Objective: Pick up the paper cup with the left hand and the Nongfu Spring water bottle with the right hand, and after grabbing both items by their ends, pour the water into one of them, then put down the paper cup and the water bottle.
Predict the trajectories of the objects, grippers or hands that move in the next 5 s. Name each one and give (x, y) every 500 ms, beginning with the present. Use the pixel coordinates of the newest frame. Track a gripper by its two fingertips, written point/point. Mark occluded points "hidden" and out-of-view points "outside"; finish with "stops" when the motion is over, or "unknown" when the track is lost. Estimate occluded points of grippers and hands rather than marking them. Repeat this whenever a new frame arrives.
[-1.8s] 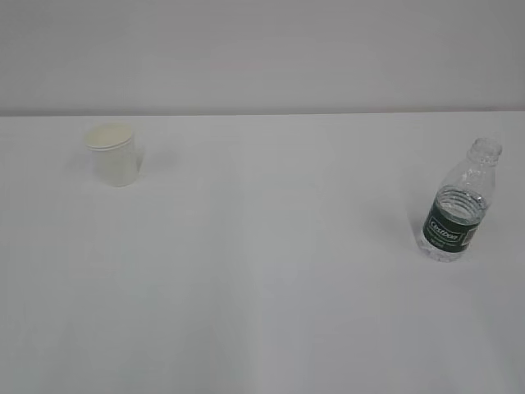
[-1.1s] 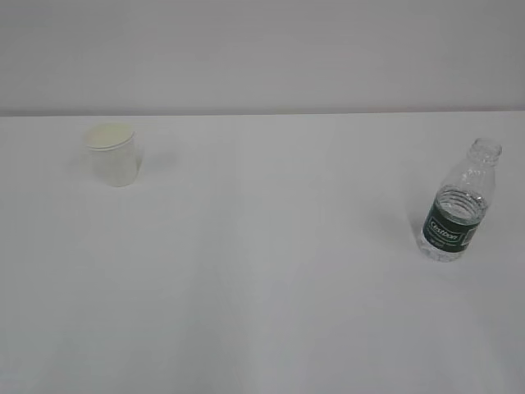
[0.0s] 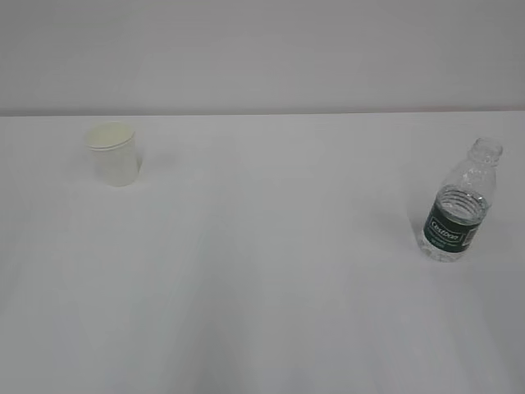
clear water bottle with green label: (460, 204) (460, 204) (460, 204) (460, 204) (460, 204) (460, 204) (460, 204) (460, 204) (455, 202) (449, 198) (448, 198)
robot's left gripper: outside outside outside outside outside/(22, 93) (28, 123)/(67, 127) (50, 148)/(86, 155) (60, 170)/(95, 176) stops
robot's right gripper: outside outside outside outside outside (516, 188)/outside (480, 260)/outside (441, 262)/(491, 264) (420, 237)/(468, 238) (409, 225)/(455, 226) (405, 216)/(450, 217)

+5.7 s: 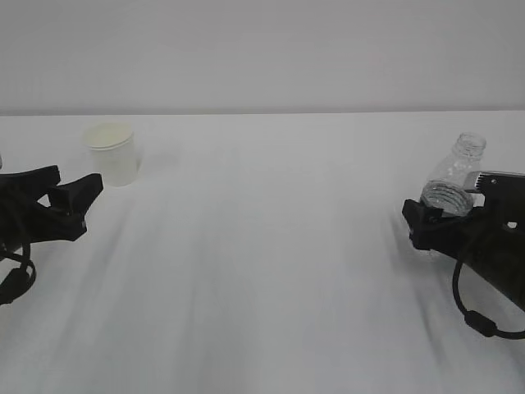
clear water bottle with green label: (447, 197) (448, 197) (450, 196) (454, 194) (452, 195) (450, 195) (453, 185) (456, 190) (472, 204) (485, 201) (484, 201)
robot's left gripper: (62, 174)/(97, 180) (62, 174)/(97, 180) (62, 174)/(97, 180) (62, 174)/(97, 180) (62, 174)/(97, 180) (62, 174)/(97, 180) (63, 174)/(97, 180) (63, 174)/(97, 180) (63, 174)/(97, 180) (70, 198)/(102, 203) (67, 188)/(112, 192)
robot's right gripper: (406, 211)/(450, 212) (409, 218)/(450, 220) (411, 213)/(449, 215) (415, 212)/(447, 214) (415, 213)/(446, 213) (416, 214)/(446, 212) (420, 202)/(450, 197) (420, 213)/(450, 206) (435, 227)/(467, 221) (443, 223)/(476, 218) (442, 223)/(474, 217)

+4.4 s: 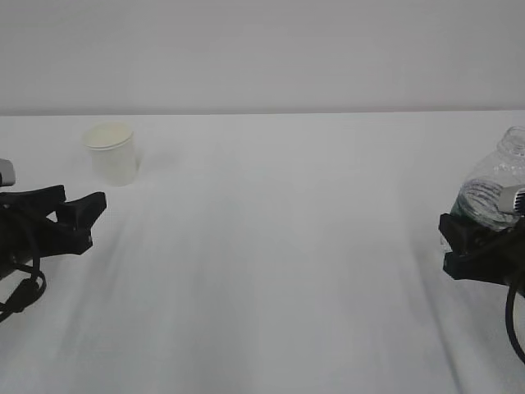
white paper cup: (112, 154) (112, 154) (112, 154) (112, 154) (112, 154) (112, 154) (112, 153) (115, 151) (124, 147) stops
robot's left gripper: (67, 193)/(100, 199) (73, 190)/(116, 196) (51, 184)/(94, 183) (92, 190)/(135, 194) (94, 178)/(136, 179) (104, 172)/(145, 173) (92, 161)/(133, 160) (102, 151)/(142, 152) (112, 150)/(151, 153) (114, 139)/(152, 142) (115, 139)/(151, 142)

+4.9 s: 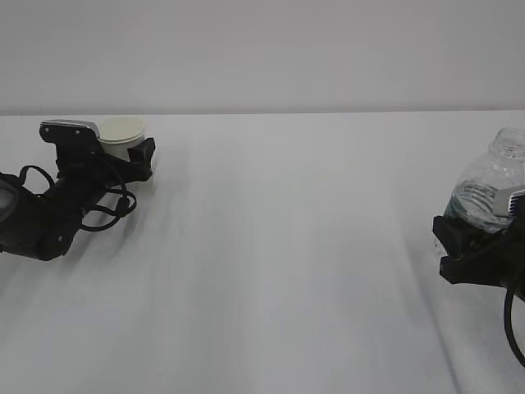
white paper cup: (125, 146) (125, 145) (127, 149) (137, 152) (177, 181) (233, 208) (268, 220) (298, 228) (328, 236) (328, 235) (334, 232)
clear water bottle with green label: (479, 203) (479, 203) (479, 203) (477, 203) (474, 202) (472, 203) (485, 198) (502, 193) (518, 187) (522, 159) (519, 149)
robot's left gripper: (114, 139)/(152, 142) (119, 139)/(147, 142) (122, 143)/(148, 146) (130, 143)/(155, 151) (177, 169)/(195, 181) (240, 200)/(255, 217) (279, 178)/(295, 195) (327, 213)/(344, 234) (333, 222)/(349, 245) stops
robot's right gripper: (437, 225)/(469, 218) (437, 225)/(469, 218) (437, 225)/(469, 218) (437, 225)/(468, 218) (432, 226)/(463, 217) (433, 223)/(464, 212) (440, 223)/(473, 212) (462, 231)/(496, 221) (476, 209)/(512, 201) (478, 186)/(515, 178) (486, 158)/(523, 148)

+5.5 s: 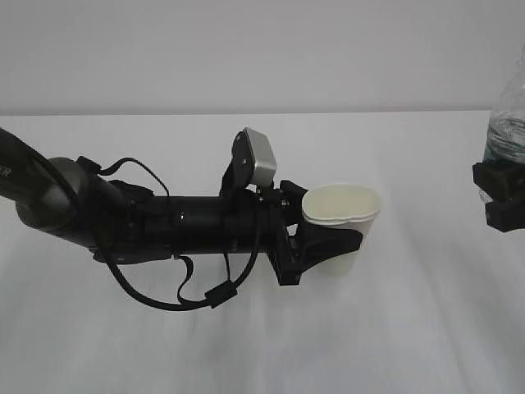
white paper cup: (340, 228) (363, 242) (379, 247) (381, 238) (381, 234) (387, 241) (393, 241) (398, 245) (400, 250) (403, 247) (404, 247)
clear water bottle with green label: (517, 139) (512, 142) (507, 147) (505, 150) (502, 157) (501, 162) (499, 164) (497, 167) (496, 169) stops
robot's left gripper: (345, 214)/(359, 239) (361, 224)/(374, 252) (386, 237)/(400, 268) (386, 224)/(402, 254) (387, 218)/(403, 247) (392, 225)/(408, 255) (403, 220)/(418, 252) (406, 231)/(418, 264) (408, 239)/(419, 273) (412, 230)/(425, 262) (413, 231)/(426, 263)
robot's right gripper: (480, 173)/(516, 159) (483, 181)/(517, 160) (489, 184)/(519, 157) (490, 186)/(518, 156) (493, 188)/(516, 154) (495, 189)/(514, 153) (496, 189)/(513, 152) (498, 190)/(511, 151) (499, 190)/(510, 151) (500, 191)/(508, 151) (500, 185)/(507, 145)

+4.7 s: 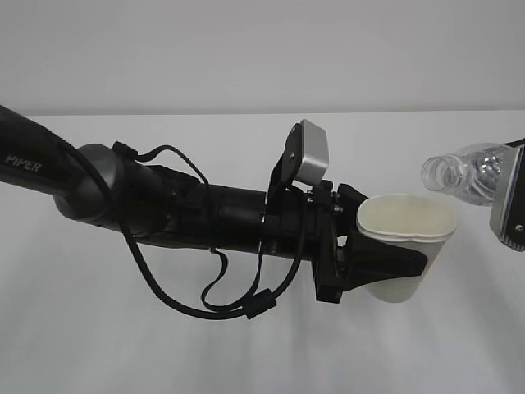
white paper cup: (404, 245) (404, 247) (404, 249) (404, 251) (404, 253) (404, 255) stops
robot's left gripper: (413, 230)/(425, 262) (413, 232)/(426, 264) (413, 233)/(425, 265) (413, 235)/(425, 267) (413, 238)/(425, 271) (413, 240)/(425, 273) (413, 242)/(424, 275) stops
robot's right gripper: (501, 191)/(508, 151) (500, 184)/(506, 144) (500, 180)/(505, 140) (500, 173)/(503, 133) (500, 169)/(503, 129) (500, 167)/(502, 127) stops

